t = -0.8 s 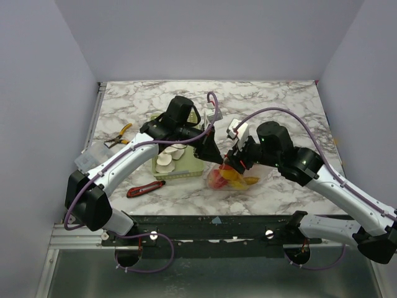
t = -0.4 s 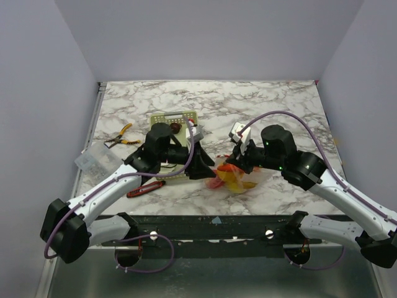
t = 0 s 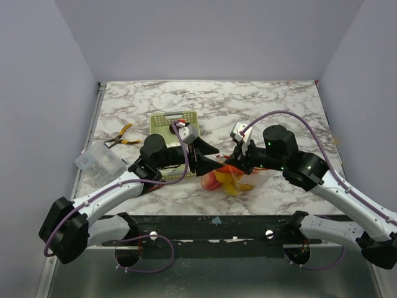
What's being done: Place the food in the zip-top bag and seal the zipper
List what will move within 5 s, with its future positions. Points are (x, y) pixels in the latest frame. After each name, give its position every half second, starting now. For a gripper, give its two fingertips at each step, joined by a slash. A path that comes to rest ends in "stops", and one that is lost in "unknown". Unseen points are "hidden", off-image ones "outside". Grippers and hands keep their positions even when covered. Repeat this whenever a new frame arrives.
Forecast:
clear zip-top bag of toy food: (233, 178) (233, 178) (237, 178) (237, 178) (237, 178) (234, 181) (230, 176) (227, 178) (232, 177) (252, 174) (256, 165)
robot's left gripper: (219, 152)/(222, 164) (225, 158)/(225, 158) (225, 160)/(225, 160) (224, 160)/(224, 160) (224, 159)/(224, 159) (212, 157)/(212, 157) (199, 152)/(199, 152) (192, 150)/(192, 150) (212, 155)/(212, 155) (246, 143)/(246, 143) (245, 131)/(254, 133)
robot's right gripper: (225, 161)/(225, 161) (224, 163)/(225, 160) (216, 156)/(219, 151) (217, 156)/(220, 151) (218, 155)/(218, 155) (231, 158)/(231, 158) (252, 164)/(252, 163) (263, 170)/(263, 169) (248, 162)/(262, 150) (253, 132)/(272, 130) (269, 127)/(290, 129)

